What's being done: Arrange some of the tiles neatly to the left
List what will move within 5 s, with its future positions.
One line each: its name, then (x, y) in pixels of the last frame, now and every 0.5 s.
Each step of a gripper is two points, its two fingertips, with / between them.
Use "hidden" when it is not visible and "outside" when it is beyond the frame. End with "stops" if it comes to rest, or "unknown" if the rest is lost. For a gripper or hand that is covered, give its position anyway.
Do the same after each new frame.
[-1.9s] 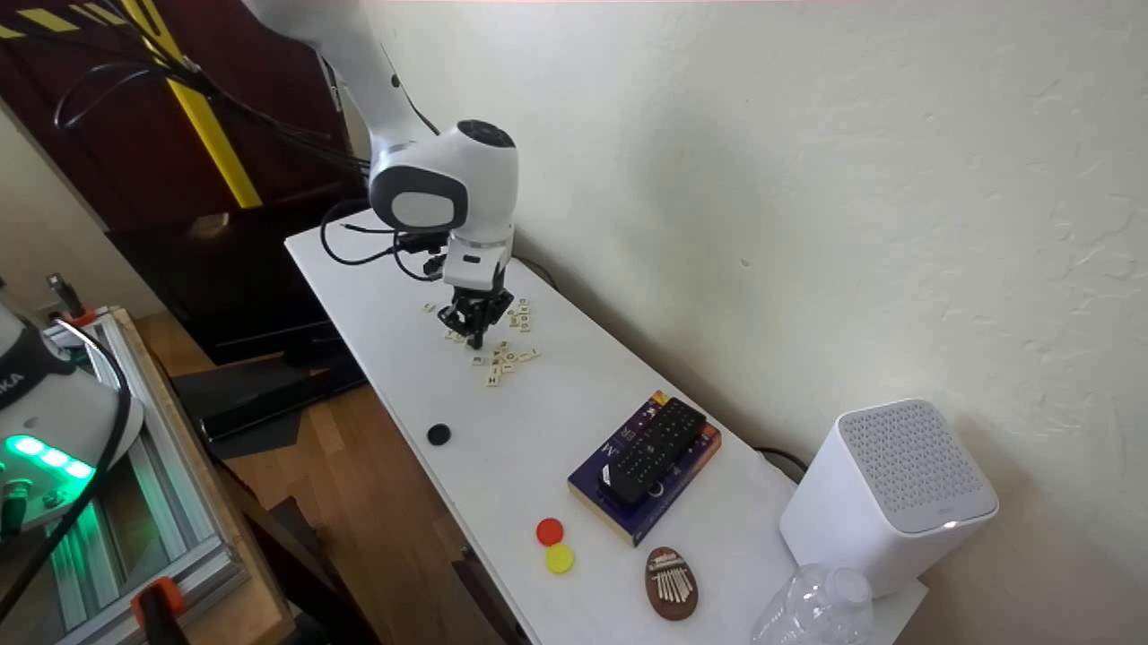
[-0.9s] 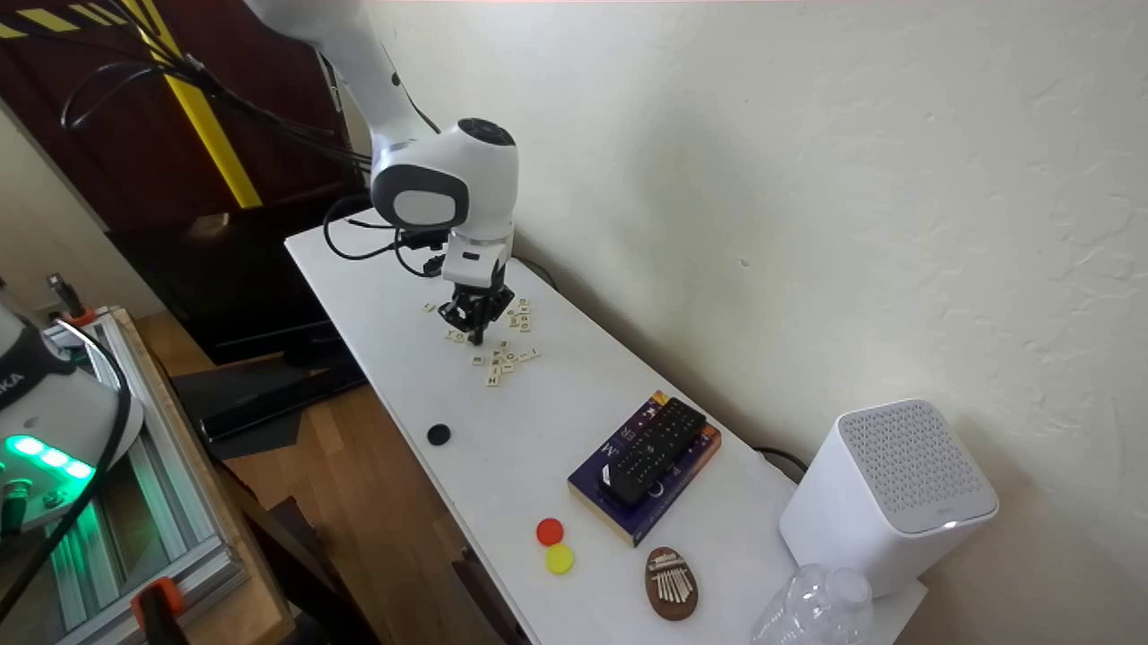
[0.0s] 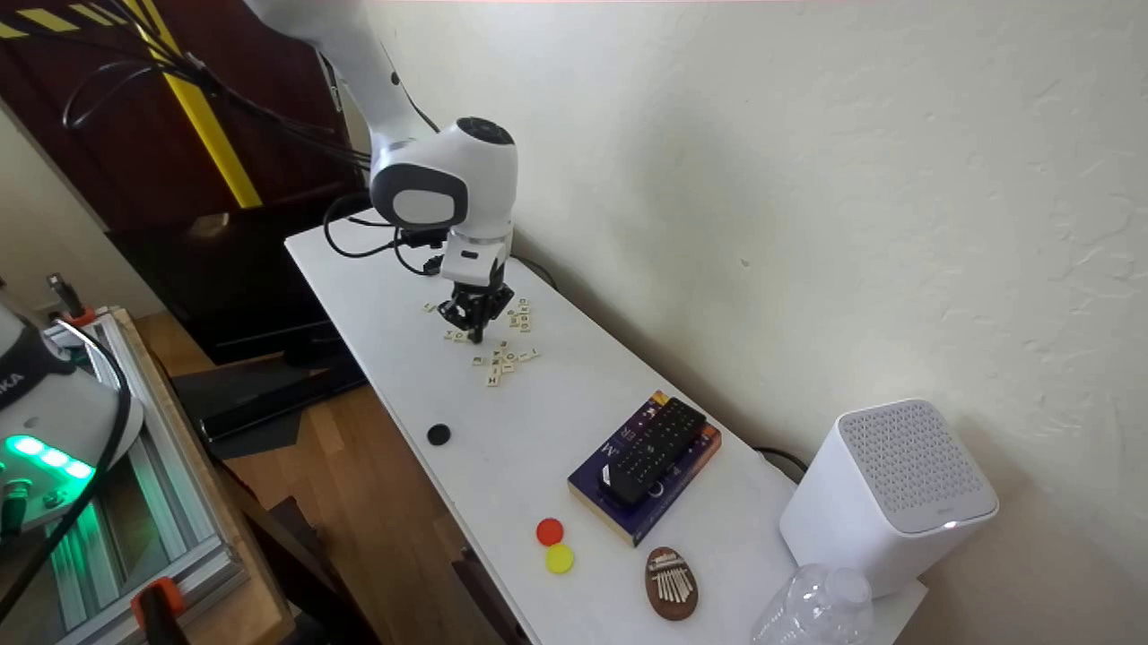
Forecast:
gripper: (474, 341)/(475, 341) (478, 339)/(478, 338) (479, 328)/(480, 328) (477, 318)/(478, 317) (464, 316)/(465, 315) (457, 313)/(457, 313) (453, 308)/(453, 307) (446, 311)/(445, 309) (446, 322)/(436, 302) (454, 323)/(430, 292) (457, 309)/(425, 286)

